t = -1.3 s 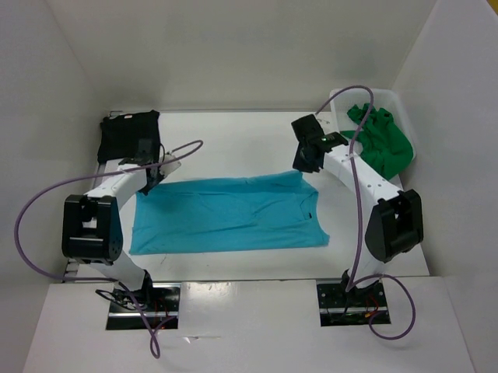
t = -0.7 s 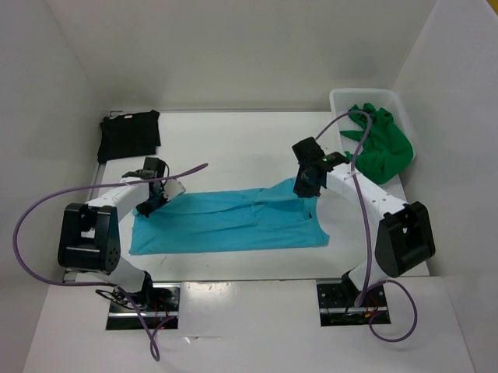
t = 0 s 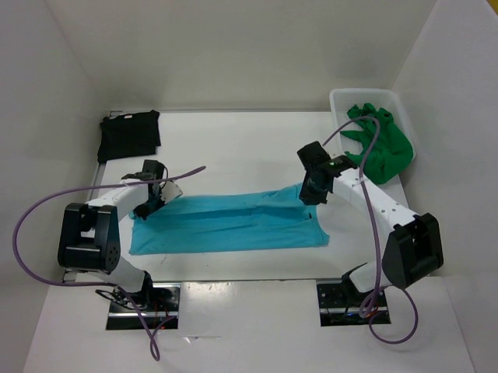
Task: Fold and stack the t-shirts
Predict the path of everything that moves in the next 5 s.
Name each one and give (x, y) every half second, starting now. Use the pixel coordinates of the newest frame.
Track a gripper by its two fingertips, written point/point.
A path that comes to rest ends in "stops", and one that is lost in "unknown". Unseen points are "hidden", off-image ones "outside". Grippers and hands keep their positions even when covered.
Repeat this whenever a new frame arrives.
robot's left gripper: (137, 215)/(137, 215) (137, 218)/(139, 222) (129, 197)/(140, 212) (122, 199)/(137, 214) (143, 187)/(157, 202) (249, 177)/(254, 194) (273, 190)/(277, 204) (267, 201)/(270, 210) (270, 195)/(272, 204) (269, 199)/(271, 206) (269, 207)/(269, 207)
robot's right gripper: (306, 203)/(306, 203) (301, 220)/(306, 221) (282, 204)/(294, 206) (263, 203)/(277, 203) (260, 204)/(276, 205) (302, 210)/(312, 215) (317, 209)/(327, 214) (317, 209)/(327, 215) (314, 209)/(326, 216) (311, 210)/(323, 217) (307, 211)/(321, 218)

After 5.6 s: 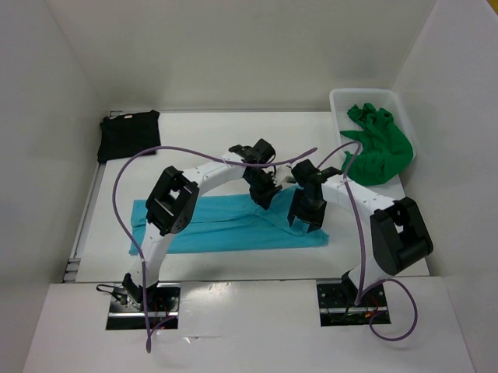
robot's left gripper: (268, 209)/(268, 209) (267, 210)/(267, 210) (266, 210)/(266, 210) (266, 207)/(266, 207) (259, 216)/(259, 216) (259, 208)/(259, 208) (255, 205)/(255, 205) (254, 202)/(254, 202) (252, 196)/(252, 197) (240, 189)/(248, 195) (225, 190)/(234, 195)
robot's right gripper: (292, 226)/(307, 231) (295, 228)/(299, 229) (296, 229)/(296, 229) (293, 230)/(293, 230) (291, 239)/(291, 239) (295, 225)/(295, 225) (297, 213)/(297, 213) (297, 205)/(297, 205) (299, 203)/(300, 203) (297, 196)/(307, 199) (288, 214)/(299, 218)

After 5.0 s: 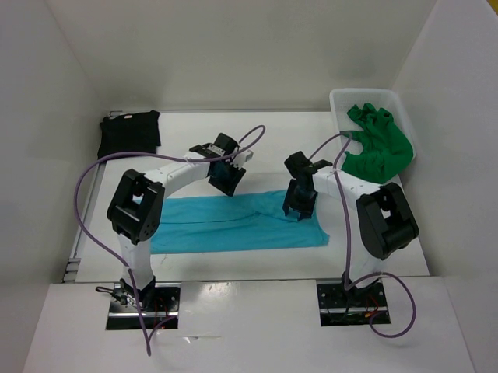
turquoise t-shirt: (231, 223) (231, 223) (231, 223) (231, 223) (230, 223) (227, 214) (224, 201) (220, 189) stops
robot's left gripper: (224, 190)/(233, 195) (222, 191)/(230, 197) (214, 187)/(224, 194) (139, 191)/(156, 198) (128, 194)/(146, 200) (120, 201)/(137, 205) (107, 211)/(126, 214) (137, 192)/(155, 198) (148, 204)/(165, 209) (146, 209)/(164, 215) (141, 199)/(160, 206)
robot's right gripper: (287, 214)/(299, 218) (294, 218)/(294, 218) (291, 218)/(311, 226) (305, 234)/(325, 251) (311, 238)/(318, 246) (309, 227)/(309, 227) (287, 160)/(287, 160) (281, 124)/(301, 130) (241, 163)/(269, 161) (210, 247)/(226, 246) (194, 257)/(208, 258)

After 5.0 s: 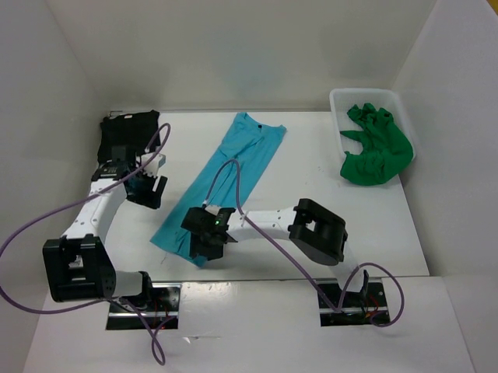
turquoise t-shirt: (220, 189) (230, 192) (239, 195) (242, 197) (242, 197) (242, 197) (242, 197) (244, 191) (245, 178) (246, 169) (247, 166)
robot's left gripper: (141, 198)/(159, 205) (141, 193)/(159, 203) (188, 187)/(197, 207) (195, 223)/(187, 245) (211, 256)/(192, 266) (219, 260)/(207, 264) (217, 261)/(216, 261) (219, 255)/(219, 255) (221, 201)/(221, 201) (232, 178)/(232, 178) (232, 174)/(232, 174)
robot's right gripper: (194, 258)/(208, 258) (214, 262)/(214, 262) (258, 267)/(259, 267) (256, 264)/(273, 267) (258, 267)/(276, 271) (256, 266)/(273, 270) (252, 270)/(260, 272) (254, 267)/(254, 267) (255, 219)/(255, 219) (263, 193)/(263, 193) (263, 184)/(263, 184)

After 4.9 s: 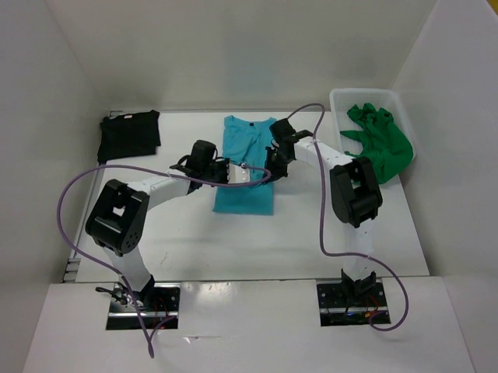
turquoise t-shirt: (247, 166) (247, 166) (247, 166) (247, 166) (247, 166) (247, 166) (247, 166) (247, 166) (246, 166) (244, 171) (238, 191)
robot's left gripper: (232, 174)/(232, 174) (232, 168)/(233, 177) (221, 152)/(226, 169) (183, 150)/(195, 165) (184, 159)/(195, 174) (208, 179)/(209, 201) (220, 200)/(214, 222) (220, 200)/(218, 208) (220, 203)/(219, 205) (220, 208)/(220, 209) (213, 225)/(213, 225)
robot's right gripper: (263, 183)/(263, 183) (264, 179)/(273, 182) (272, 166)/(272, 166) (246, 195)/(246, 195) (247, 163)/(247, 163) (266, 154)/(280, 154) (270, 203)/(287, 206) (261, 212)/(278, 216) (263, 212)/(269, 214) (267, 212)/(267, 212) (261, 232)/(261, 232)

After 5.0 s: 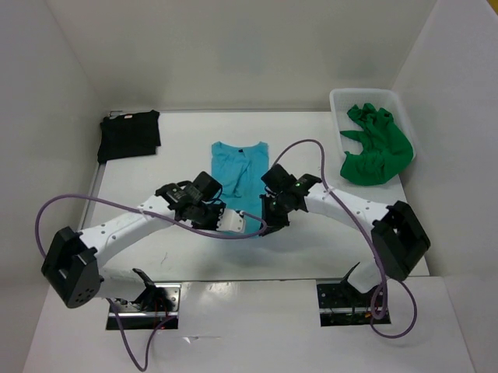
turquoise t-shirt: (238, 190) (239, 203) (239, 200) (239, 195) (241, 189) (247, 184) (244, 182) (240, 180) (240, 180) (241, 180) (246, 181)
robot's left gripper: (213, 225)/(213, 226) (210, 218)/(210, 219) (212, 184)/(213, 185) (216, 176)/(217, 177) (219, 169)/(222, 171) (214, 156)/(220, 161) (229, 160)/(236, 167) (209, 162)/(220, 169) (201, 174)/(216, 181) (211, 184)/(225, 186) (227, 188)/(227, 188)
robot's right gripper: (261, 233)/(261, 233) (257, 238)/(257, 238) (265, 203)/(265, 203) (267, 190)/(267, 190) (269, 177)/(270, 177) (275, 158)/(276, 158) (269, 175)/(269, 175) (269, 170)/(269, 170) (267, 171)/(275, 173) (270, 171)/(278, 173) (276, 162)/(285, 164)

